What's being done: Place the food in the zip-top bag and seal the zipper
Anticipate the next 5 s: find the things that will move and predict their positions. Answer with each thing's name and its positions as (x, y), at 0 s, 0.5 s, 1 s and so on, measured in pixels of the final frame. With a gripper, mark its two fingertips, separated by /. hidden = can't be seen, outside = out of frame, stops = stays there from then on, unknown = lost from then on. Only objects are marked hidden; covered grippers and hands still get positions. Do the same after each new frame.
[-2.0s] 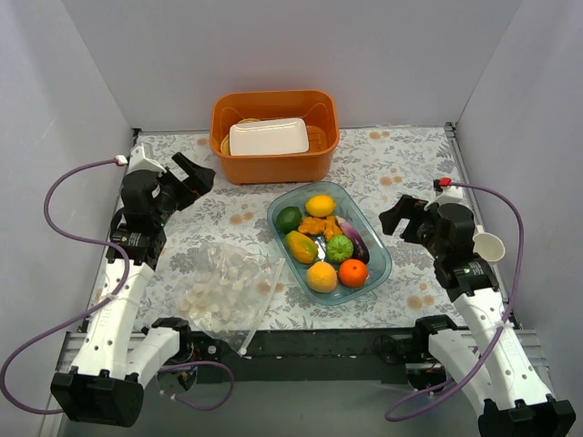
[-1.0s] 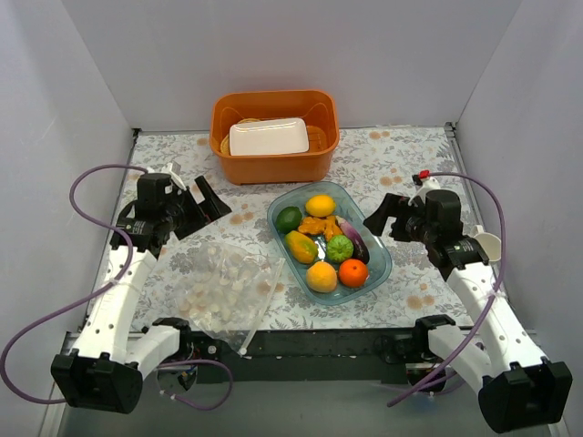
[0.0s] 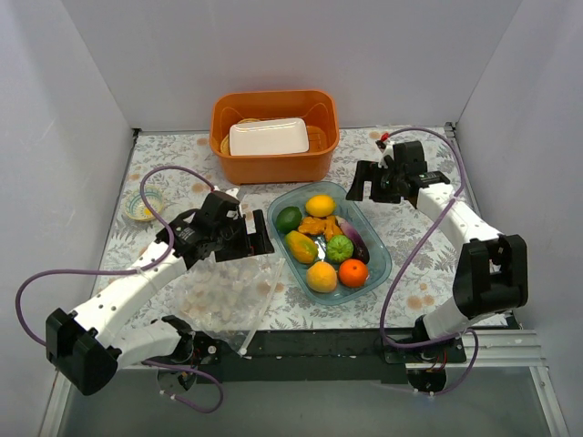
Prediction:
clear zip-top bag: (228, 293) (228, 293) (225, 289) (221, 272) (219, 259) stops
blue transparent tray: (329, 242) (329, 242) (335, 234) (337, 227) (336, 224) (336, 224) (336, 229) (337, 237) stops
yellow-green mango: (301, 247) (301, 246) (309, 232) (315, 219) (318, 212) (318, 212) (315, 223) (310, 239) stops
peach: (322, 277) (321, 276) (319, 266) (311, 246) (307, 235) (307, 235) (313, 247) (323, 267) stops
bumpy green fruit: (339, 249) (339, 248) (342, 243) (341, 237) (340, 235) (340, 235) (342, 238) (346, 242) stops
yellow lemon: (320, 206) (321, 205) (339, 201) hidden hidden (367, 201) (354, 201) (332, 200) stops
dark green avocado: (288, 219) (289, 219) (304, 204) (323, 193) (333, 188) (333, 188) (320, 198) (300, 212) stops
orange: (353, 272) (352, 272) (348, 269) (336, 264) (328, 260) (327, 260) (338, 264) (356, 272) stops
orange ginger-shaped piece: (320, 227) (320, 226) (332, 219) (343, 215) (350, 214) (348, 212) (340, 215) (329, 221) stops
robot's left gripper: (242, 256)/(274, 250) (246, 273)/(275, 265) (242, 274)/(272, 264) (237, 250)/(265, 237) (241, 225)/(269, 213) (232, 212)/(261, 198) (229, 217)/(258, 203) (232, 220)/(262, 207) (237, 267)/(268, 258) (242, 273)/(269, 267) (252, 265)/(269, 262)
robot's right gripper: (347, 197)/(371, 198) (319, 207)/(340, 206) (326, 205)/(351, 206) (339, 218)/(365, 218) (330, 208)/(356, 203) (316, 266)/(342, 256) (338, 274)/(366, 267) (346, 275)/(375, 268) (342, 251)/(373, 246) stops

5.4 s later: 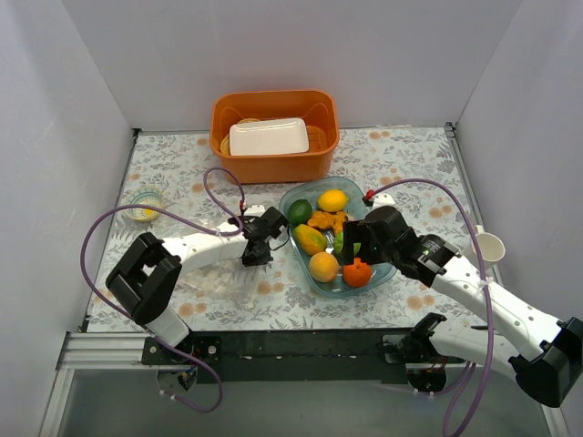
clear zip-top bag: (219, 260) (219, 260) (219, 260) (219, 260) (233, 247) (237, 247) (239, 248) (241, 249) (237, 252) (231, 256) (230, 256)
robot's left gripper: (255, 262)/(257, 262) (245, 260)/(269, 258) (245, 265)/(261, 265) (247, 262)/(249, 262) (262, 235)/(264, 235) (267, 240)/(269, 240) (271, 243)/(273, 243) (272, 243)/(274, 243) (241, 238)/(243, 238) (239, 243)/(241, 242) (247, 241)/(249, 241)
robot's right gripper: (343, 252)/(373, 248) (340, 256)/(370, 252) (341, 256)/(370, 253) (340, 258)/(370, 254) (323, 257)/(350, 254) (297, 245)/(315, 242) (281, 235)/(296, 234) (280, 237)/(280, 237) (283, 244)/(283, 244) (277, 238)/(296, 234) (311, 234)/(337, 229)

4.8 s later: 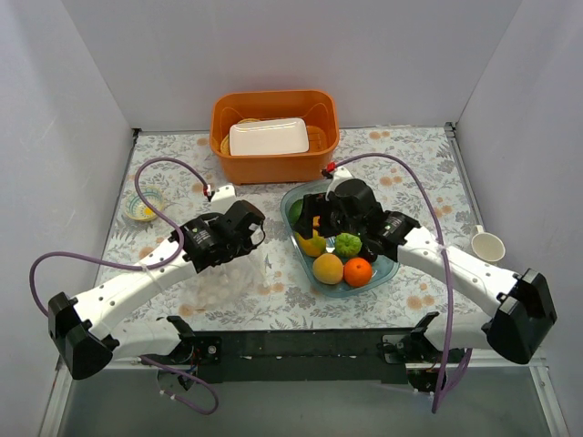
clear zip-top bag: (228, 259) (234, 253) (237, 250) (237, 250) (237, 250) (240, 249) (244, 248) (243, 245) (238, 240) (238, 239) (238, 231)
yellow-green mango: (311, 241) (309, 240) (309, 240) (307, 231) (299, 222) (286, 237) (277, 246) (270, 246) (257, 242) (258, 243) (254, 237)
robot's left gripper: (243, 242)/(244, 242) (254, 242)/(256, 242) (261, 244)/(263, 244) (262, 245)/(264, 245) (262, 244)/(264, 244) (263, 244)/(265, 243) (265, 241)/(267, 241) (264, 237)/(266, 236) (242, 226)/(244, 225) (252, 231)/(254, 231) (251, 232)/(253, 231)
robot's right gripper: (294, 226)/(318, 221) (311, 243)/(336, 235) (303, 244)/(322, 237) (303, 241)/(318, 236) (296, 226)/(310, 222) (278, 245)/(292, 241) (268, 249)/(282, 245) (268, 246)/(288, 239) (295, 231)/(320, 225) (280, 235)/(302, 229) (274, 236)/(277, 235)

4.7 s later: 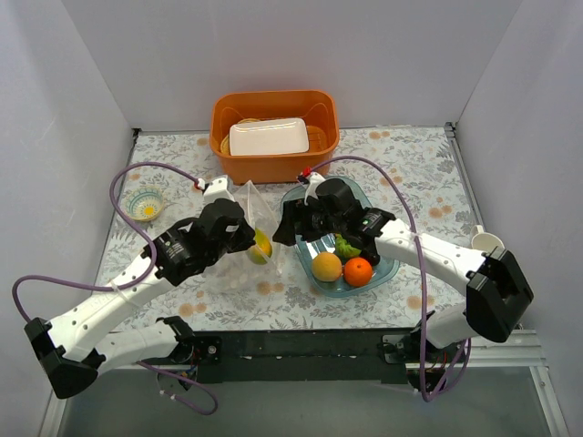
clear zip-top bag: (240, 240) (237, 224) (228, 232) (235, 235) (233, 241) (233, 249) stops
yellow-green mango: (259, 246) (249, 229) (238, 240) (241, 249) (230, 256) (220, 264) stops
peach: (326, 267) (326, 267) (326, 267) (326, 267) (326, 267) (326, 267) (326, 267) (324, 265) (320, 250) (308, 235) (284, 231)
robot's left gripper: (251, 231)/(253, 231) (237, 222)/(239, 221) (232, 217)/(234, 216) (230, 223)/(233, 222) (232, 224)/(234, 223) (244, 234)/(246, 234) (247, 233)/(249, 233) stops
robot's right gripper: (273, 237)/(294, 231) (273, 224)/(273, 224) (258, 230)/(258, 230) (263, 235)/(263, 235) (285, 245)/(309, 237) (312, 259)/(339, 254) (312, 268)/(340, 263) (310, 267)/(337, 262) (311, 259)/(333, 255) (297, 235)/(318, 231) (271, 232)/(290, 227)

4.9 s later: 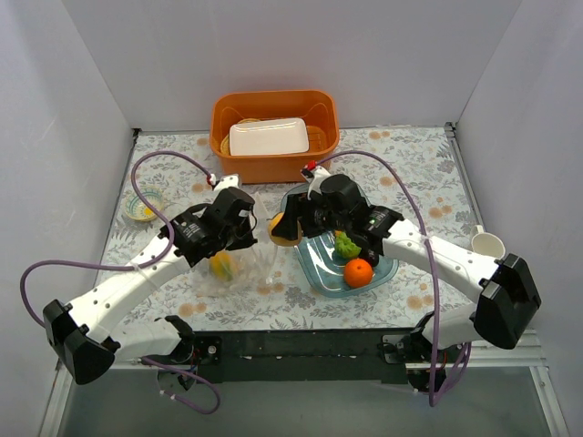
peach: (285, 229) (272, 240) (254, 253) (242, 261) stops
bumpy green fruit: (348, 245) (348, 245) (348, 245) (348, 245) (348, 245) (345, 244) (330, 248) (322, 248) (317, 250) (310, 250) (306, 243)
orange: (358, 273) (358, 273) (358, 273) (358, 273) (358, 273) (357, 273) (350, 272) (344, 272) stops
robot's right gripper: (274, 231)/(293, 226) (261, 242)/(279, 236) (259, 233)/(282, 225) (310, 228)/(340, 224) (337, 242)/(367, 240) (335, 244)/(359, 242) (323, 244)/(346, 240) (318, 247)/(341, 241) (311, 247)/(333, 242) (305, 246)/(327, 242) (300, 247)/(323, 242)

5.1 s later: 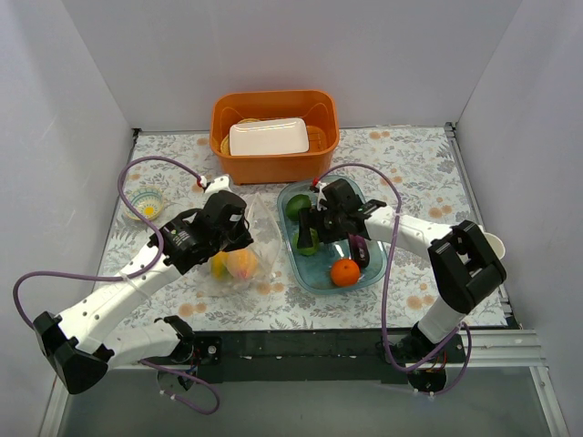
bumpy green fruit: (306, 242) (307, 241) (309, 240) (307, 237) (288, 238) (270, 240) (260, 246) stops
robot's right gripper: (298, 245)/(322, 240) (293, 235)/(317, 230) (297, 238)/(318, 234) (299, 233)/(320, 229) (274, 228)/(294, 223) (251, 228)/(270, 221) (251, 223)/(276, 214) (273, 239)/(295, 234) (269, 251)/(285, 250) (271, 245)/(271, 245) (267, 242)/(284, 243)

